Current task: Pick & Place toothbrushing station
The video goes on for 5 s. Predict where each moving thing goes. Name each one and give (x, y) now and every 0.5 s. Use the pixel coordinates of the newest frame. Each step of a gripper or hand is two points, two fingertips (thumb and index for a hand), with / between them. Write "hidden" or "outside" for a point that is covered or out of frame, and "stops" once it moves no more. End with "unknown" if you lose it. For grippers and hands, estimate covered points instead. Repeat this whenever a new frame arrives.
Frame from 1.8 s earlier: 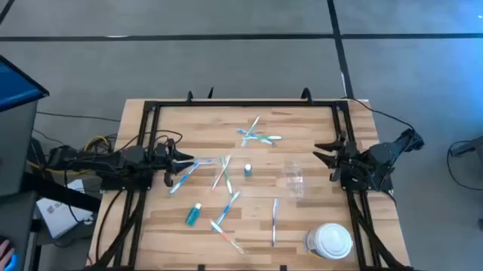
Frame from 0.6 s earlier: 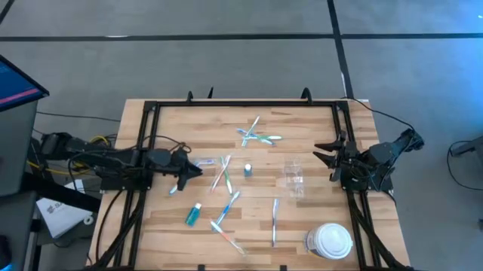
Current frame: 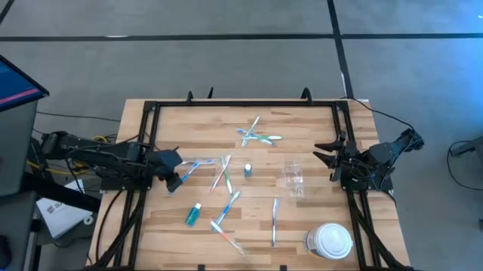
blue and white toothbrush: (184, 178) (184, 178) (184, 178) (184, 178) (188, 175) (192, 172) (203, 169) (221, 161) (227, 152) (249, 150) (265, 151)
robot's left gripper: (179, 182)/(181, 184) (172, 186)/(174, 188) (171, 186)/(175, 190) (171, 185)/(176, 190) (172, 186)/(174, 187) (180, 184)/(180, 185) (193, 183)/(194, 184) (219, 174)/(219, 175) (227, 164)/(227, 164) (250, 159)/(250, 160) (266, 161)/(266, 162)
robot's right gripper: (313, 152)/(315, 145) (313, 152)/(315, 145) (313, 152)/(315, 145) (313, 152)/(315, 145) (313, 152)/(315, 145) (313, 152)/(315, 145) (313, 151)/(315, 146) (311, 151)/(312, 145) (296, 148)/(298, 142) (288, 146)/(289, 140) (284, 147)/(284, 140)

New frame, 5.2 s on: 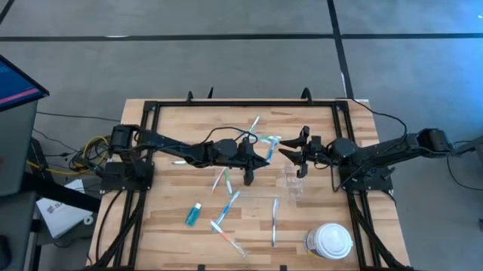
blue and white toothbrush: (271, 152) (271, 153) (272, 153) (273, 154) (278, 151) (287, 149) (292, 148) (292, 149) (294, 151) stops
robot's left gripper: (268, 162)/(269, 163) (269, 162)/(269, 163) (269, 162)/(269, 163) (268, 161)/(269, 165) (251, 158)/(251, 161) (239, 155)/(240, 159) (238, 156)/(239, 160) stops
robot's right gripper: (278, 149)/(279, 142) (269, 149)/(270, 143) (269, 146)/(269, 145) (272, 148)/(272, 148) (275, 144)/(275, 144) (285, 140)/(285, 140) (292, 140)/(292, 139) (291, 141)/(291, 141) (292, 142)/(292, 142) stops

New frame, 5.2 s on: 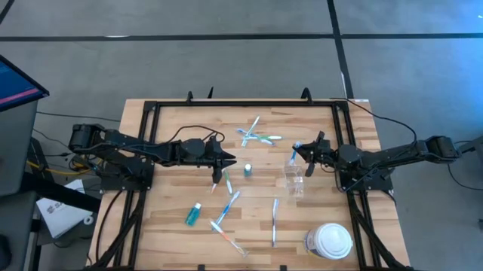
blue and white toothbrush: (294, 154) (292, 155) (290, 156) (287, 159) stops
robot's left gripper: (236, 158)/(236, 161) (236, 158)/(236, 161) (235, 157)/(236, 161) (232, 153)/(233, 157) (206, 151)/(207, 154) (190, 157)/(193, 163) (188, 158)/(191, 166) (186, 159)/(190, 167) (188, 166)/(190, 173) (188, 168)/(189, 171) (188, 169)/(189, 169)
robot's right gripper: (292, 146)/(293, 145) (292, 150)/(293, 146) (292, 146)/(296, 138) (296, 145)/(299, 137) (296, 149)/(299, 142) stops

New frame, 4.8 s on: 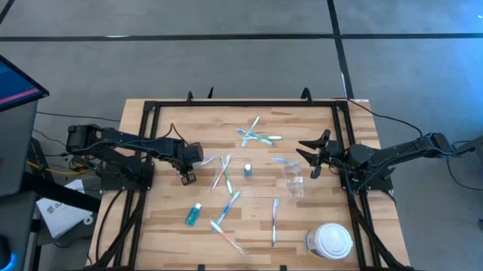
purple and white toothbrush: (195, 166) (198, 163) (209, 151) (229, 148) (249, 151) (263, 154) stops
robot's left gripper: (189, 169)/(189, 169) (191, 166)/(191, 166) (204, 157)/(204, 157) (225, 152)/(225, 152) (245, 155)/(245, 155) (259, 157)/(259, 157) stops
robot's right gripper: (296, 149)/(298, 142) (296, 149)/(298, 142) (297, 148)/(299, 142) (297, 147)/(299, 141) (293, 147)/(295, 141) (287, 147)/(289, 141) (274, 146)/(276, 140) (272, 149)/(273, 143) stops

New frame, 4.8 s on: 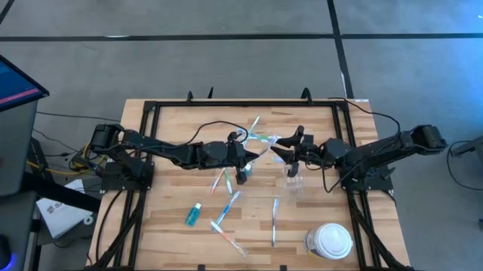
purple and white toothbrush: (263, 153) (264, 153) (264, 153) (267, 151) (273, 148) (279, 144) (285, 146) (289, 149) (294, 153) stops
hand on the right: outside outside outside outside outside outside outside outside (383, 66)/(378, 69) (438, 93)/(432, 98) (426, 124)/(420, 127)
robot's right gripper: (271, 147)/(272, 141) (269, 148)/(270, 142) (262, 150)/(263, 144) (266, 151)/(267, 147) (267, 149)/(267, 149) (279, 141)/(279, 141) (293, 136)/(293, 136) (296, 141)/(296, 140) (295, 147)/(295, 147) (294, 150)/(295, 149) (294, 152)/(295, 150)

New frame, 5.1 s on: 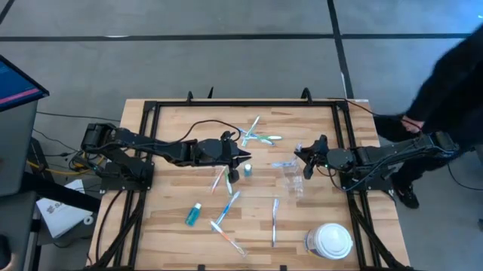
hand on the right: (420, 129)/(414, 132) (473, 183)/(466, 187) outside outside outside outside outside outside outside outside outside
robot's left gripper: (250, 154)/(251, 156) (247, 151)/(248, 153) (244, 135)/(245, 137) (249, 125)/(250, 126) (246, 137)/(247, 138) (245, 146)/(246, 148) (239, 145)/(242, 149) stops
robot's right gripper: (294, 152)/(295, 150) (295, 149)/(298, 144) (299, 141)/(304, 132) (301, 136)/(305, 129) stops

